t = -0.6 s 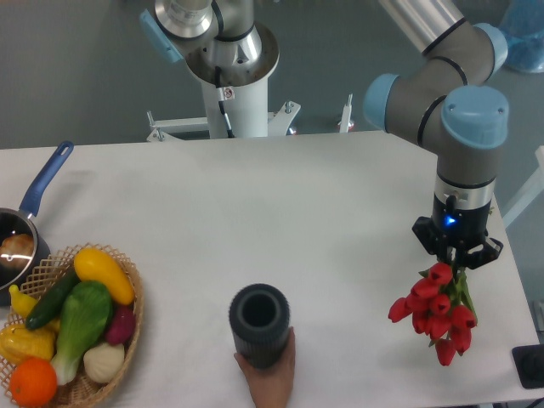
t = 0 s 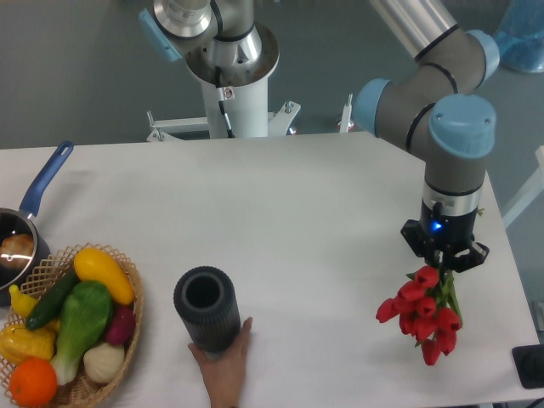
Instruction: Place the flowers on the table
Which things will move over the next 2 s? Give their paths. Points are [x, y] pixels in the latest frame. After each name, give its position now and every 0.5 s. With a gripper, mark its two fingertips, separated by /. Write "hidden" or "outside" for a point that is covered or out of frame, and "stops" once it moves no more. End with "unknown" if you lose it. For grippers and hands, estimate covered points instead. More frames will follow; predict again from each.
bunch of red tulips: [426, 302] [382, 288] [333, 274] [318, 273] [318, 273]
gripper: [440, 274]/[440, 274] [397, 271]/[397, 271] [344, 254]/[336, 248] [358, 260]/[322, 232] [457, 257]/[409, 237]

